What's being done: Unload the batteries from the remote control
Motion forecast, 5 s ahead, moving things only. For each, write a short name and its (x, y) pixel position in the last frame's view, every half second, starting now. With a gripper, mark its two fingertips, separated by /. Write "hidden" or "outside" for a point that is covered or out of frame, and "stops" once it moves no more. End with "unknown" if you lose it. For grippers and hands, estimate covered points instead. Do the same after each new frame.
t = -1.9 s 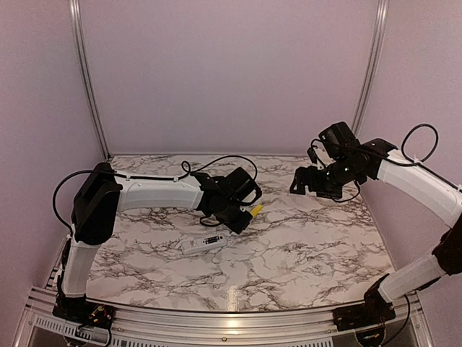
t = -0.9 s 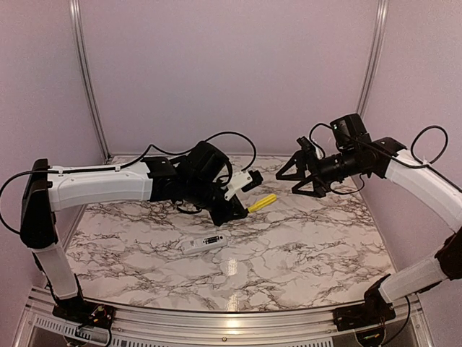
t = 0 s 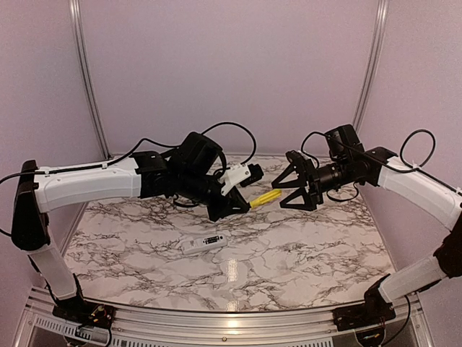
yellow-handled screwdriver: (256, 203) (259, 205) (261, 206) (264, 208) (264, 208) (265, 209) (265, 209) (264, 208) (264, 206) (266, 208) (268, 212)
robot's left gripper: (246, 207)/(247, 210) (249, 210)/(250, 213) (253, 211)/(254, 214) (254, 211)/(255, 215) (255, 210)/(255, 213) (255, 212)/(256, 215) (255, 212)/(256, 215) (249, 200)/(257, 221) (212, 175)/(233, 203) (190, 198)/(206, 224) (182, 226)/(193, 250)
robot's right gripper: (273, 185)/(281, 204) (271, 192)/(280, 210) (265, 195)/(271, 209) (261, 197)/(266, 207) (261, 198)/(265, 206) (260, 203)/(264, 209) (261, 206)/(263, 209) (261, 207)/(262, 210) (261, 203)/(263, 205) (263, 206)/(265, 208) (268, 211)/(270, 213)

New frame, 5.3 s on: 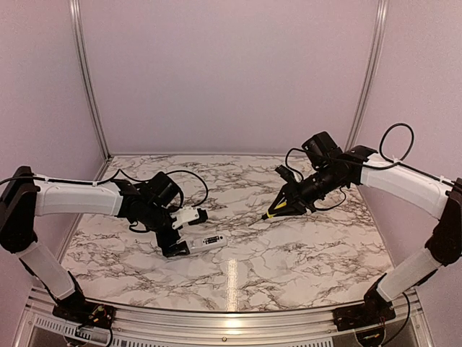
yellow-handled screwdriver: (269, 215) (271, 215) (271, 212) (273, 209) (280, 209) (283, 213) (284, 213) (284, 211) stops
white remote control: (204, 244) (204, 244) (204, 244) (206, 245) (213, 251) stops
robot's left gripper: (181, 228)/(188, 253) (183, 235)/(188, 258) (189, 235)/(194, 254) (192, 239)/(195, 252) (209, 246)/(213, 260) (217, 246)/(223, 266) (215, 244)/(222, 270) (202, 232)/(216, 256) (196, 236)/(213, 255) (200, 245)/(215, 261) (202, 247)/(214, 262)
robot's right gripper: (270, 211)/(273, 213) (271, 212)/(274, 213) (270, 209)/(273, 211) (270, 207)/(273, 209) (280, 207)/(282, 208) (283, 211)/(286, 213) (283, 210)/(286, 212) stops

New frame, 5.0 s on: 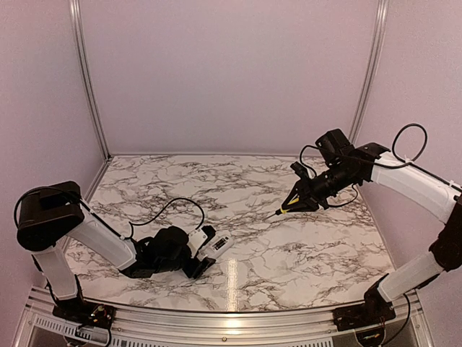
yellow-handled screwdriver: (285, 209) (285, 209) (283, 211) (274, 218) (264, 218) (260, 224) (258, 230) (257, 234) (256, 236) stops
white remote control: (214, 252) (214, 252) (215, 253) (217, 256) (221, 256) (223, 256) stops
robot's left gripper: (202, 247)/(214, 261) (206, 249)/(215, 259) (206, 250)/(214, 261) (208, 252)/(215, 265) (214, 250)/(219, 263) (215, 251)/(220, 264) (218, 250)/(223, 264) (217, 252)/(222, 265) stops
robot's right gripper: (284, 207)/(286, 209) (284, 207)/(287, 208) (284, 207)/(286, 209) (271, 218)/(274, 219) (262, 217)/(265, 218) (258, 224)/(260, 225) (257, 230)/(259, 231) (255, 233)/(258, 233) (254, 236)/(257, 236) stops

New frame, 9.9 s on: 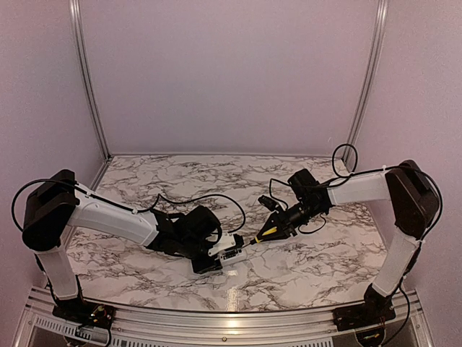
yellow-handled screwdriver: (259, 239) (259, 239) (256, 238) (256, 231) (261, 223) (263, 221) (261, 229) stops
white remote control: (225, 259) (225, 258) (231, 252) (236, 246) (236, 245) (233, 249) stops
robot's left gripper: (218, 254)/(221, 268) (217, 254)/(221, 268) (221, 251)/(226, 264) (232, 243)/(237, 256) (228, 242)/(235, 254) (225, 247)/(232, 259) stops
robot's right gripper: (257, 238)/(258, 239) (257, 238)/(258, 239) (256, 236)/(257, 238) (256, 235)/(256, 236) (262, 227)/(264, 227) (263, 220)/(265, 221) (259, 228)/(262, 228) stops

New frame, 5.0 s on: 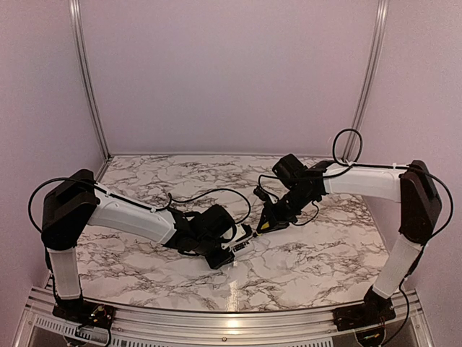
yellow-handled screwdriver: (260, 231) (262, 233) (263, 237) (259, 243) (248, 247) (249, 251) (249, 246) (252, 241) (258, 220) (270, 218) (271, 212)
white remote control: (233, 251) (233, 251) (229, 254) (225, 259) (231, 258) (234, 255) (234, 256) (233, 256) (229, 255) (220, 255) (217, 250)
robot's left gripper: (224, 249)/(231, 261) (225, 249)/(231, 261) (221, 251)/(227, 263) (216, 255)/(221, 268) (222, 255)/(227, 267) (228, 251)/(233, 264) (226, 253)/(231, 265) (225, 253)/(231, 265) (219, 253)/(226, 264) (211, 249)/(215, 262) (208, 235)/(214, 249)
robot's right gripper: (258, 232)/(261, 232) (259, 234)/(262, 235) (261, 239)/(262, 239) (258, 244)/(259, 245) (249, 245)/(249, 246) (249, 251)/(249, 252) (249, 245)/(251, 246) (251, 240)/(253, 241) (257, 220)/(259, 220) (270, 219)/(272, 218) (271, 212)/(273, 211)

